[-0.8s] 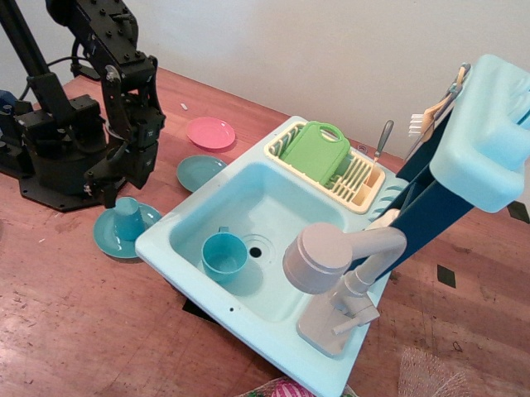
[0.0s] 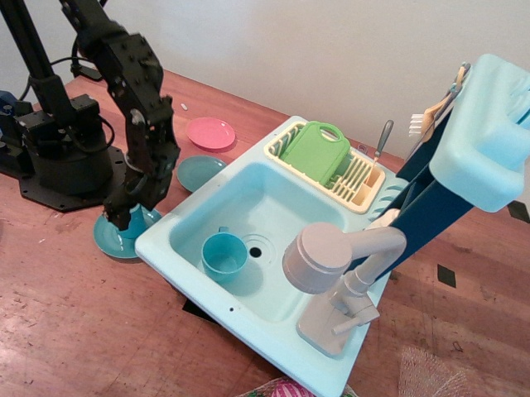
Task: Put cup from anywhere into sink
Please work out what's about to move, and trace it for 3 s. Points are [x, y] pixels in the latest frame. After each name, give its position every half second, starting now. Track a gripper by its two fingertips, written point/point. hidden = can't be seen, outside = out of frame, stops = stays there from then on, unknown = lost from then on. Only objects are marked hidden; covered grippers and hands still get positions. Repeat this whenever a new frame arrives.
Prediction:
teal tumbler cup: [130, 219] [131, 207] [131, 195] [174, 185] [243, 177] [258, 210] [276, 234]
black robot gripper: [123, 229]/[149, 210] [125, 220]/[151, 203] [127, 212]/[153, 196] [169, 204]/[196, 188] [237, 196]/[266, 179] [247, 211]/[276, 195] [220, 177]/[252, 160]

